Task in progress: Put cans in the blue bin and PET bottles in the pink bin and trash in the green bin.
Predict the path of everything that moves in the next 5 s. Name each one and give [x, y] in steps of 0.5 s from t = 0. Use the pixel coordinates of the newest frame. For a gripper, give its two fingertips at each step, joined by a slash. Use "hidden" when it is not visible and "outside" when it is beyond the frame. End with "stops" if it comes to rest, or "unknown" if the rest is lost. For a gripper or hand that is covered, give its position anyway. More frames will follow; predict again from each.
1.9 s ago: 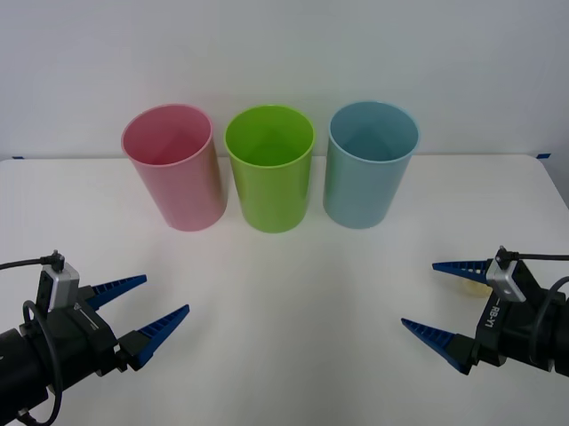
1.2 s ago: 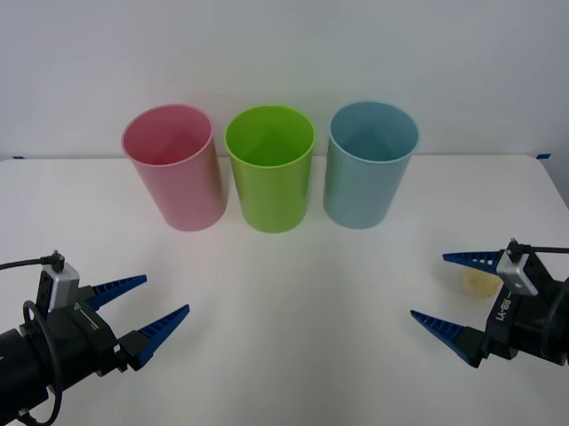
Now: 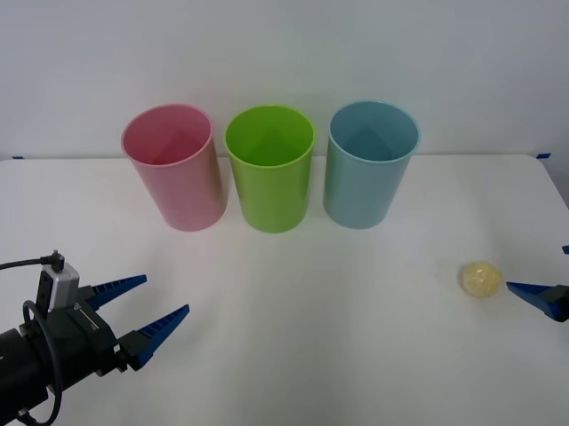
crumpled yellow plastic ball: [481, 279] [481, 279] [481, 279] [481, 279] [481, 279] [481, 279] [481, 279] [480, 279] [480, 275] [481, 270] [472, 264]
robot's right gripper: [513, 284]/[565, 251] [527, 279]/outside [513, 285]/[561, 262] [487, 289]/[532, 267] [472, 287]/[516, 266] [461, 287]/[503, 266] [455, 290]/[496, 269] [458, 286]/[488, 270] [473, 278]/[477, 276] [471, 270]/[474, 267] [468, 288]/[472, 285]

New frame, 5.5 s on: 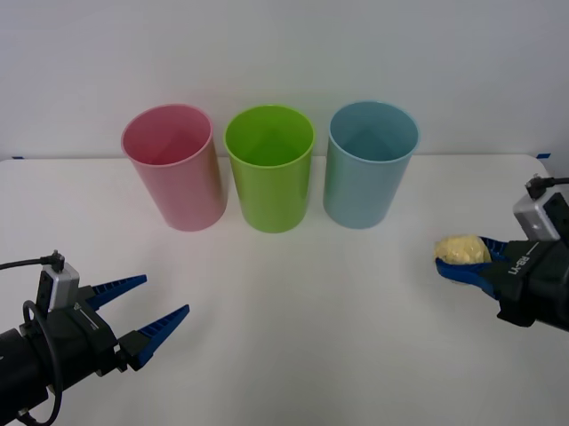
crumpled yellow plastic ball: [462, 258] [443, 182] [382, 110] [312, 81] [289, 93] [274, 101] hidden hidden hidden hidden hidden
robot's right gripper: [441, 249]/[445, 245] [426, 167]/[431, 163] [357, 95]/[361, 93] [295, 80]/[299, 78] [268, 93]/[271, 91] [259, 103]/[263, 101] [247, 117]/[276, 97] [241, 121]/[282, 92] [274, 84]/[317, 54] [351, 130]/[392, 94] [397, 234]/[433, 190]

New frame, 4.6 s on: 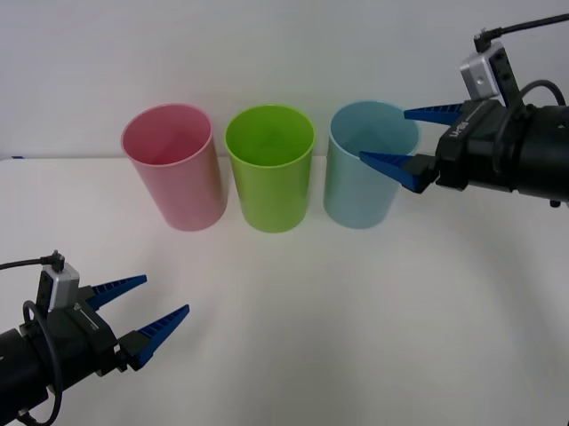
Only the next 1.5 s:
robot's right gripper: [362, 149]/[403, 112] [403, 251]/[438, 206] [424, 314]/[455, 263] [437, 341]/[467, 287]

